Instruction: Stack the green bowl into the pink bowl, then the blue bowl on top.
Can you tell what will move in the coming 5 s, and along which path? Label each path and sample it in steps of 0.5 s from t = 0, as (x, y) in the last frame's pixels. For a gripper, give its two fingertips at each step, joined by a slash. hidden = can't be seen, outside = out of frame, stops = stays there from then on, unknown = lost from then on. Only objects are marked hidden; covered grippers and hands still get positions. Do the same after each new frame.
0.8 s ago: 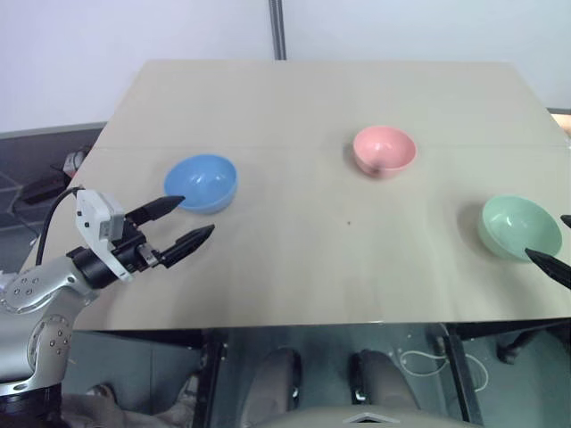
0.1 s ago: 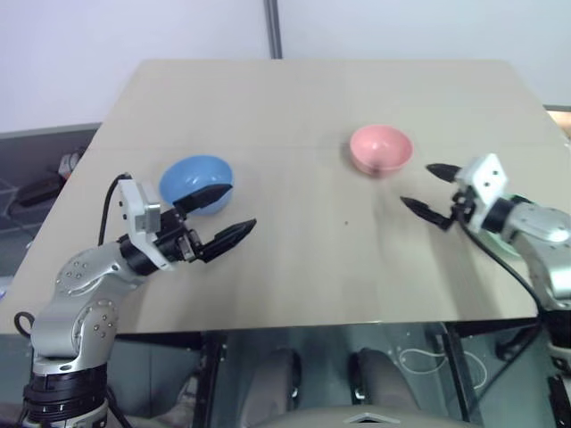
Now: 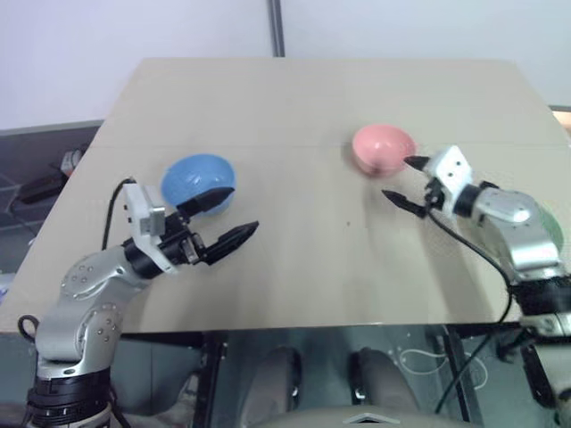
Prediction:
pink bowl: (384, 151) (389, 144) (386, 156) (376, 181) (367, 205) (367, 205) (367, 205) (367, 205) (373, 204) (370, 205) (367, 202)
green bowl: (520, 228) (522, 227) (523, 226) (524, 226) (525, 226) (460, 194) (361, 202) (368, 201) (374, 200) (372, 198) (368, 193)
blue bowl: (200, 184) (197, 182) (198, 182) (200, 181) (202, 181) (202, 181) (202, 181) (202, 181) (256, 143) (339, 163) (376, 185)
left gripper: (236, 189)/(260, 222) (233, 195)/(261, 228) (248, 201)/(271, 238) (274, 207)/(287, 252) (300, 212)/(303, 266) (285, 192)/(299, 233) (250, 163)/(278, 191) (207, 180)/(242, 207) (262, 152)/(286, 176) (342, 167)/(347, 192) (324, 159)/(333, 191)
right gripper: (381, 190)/(403, 160) (373, 178)/(394, 159) (398, 187)/(418, 172) (443, 209)/(463, 194) (489, 232)/(509, 217) (426, 214)/(442, 205) (342, 232)/(350, 209) (347, 216)/(368, 181) (378, 208)/(405, 178) (410, 204)/(444, 179) (419, 214)/(453, 190)

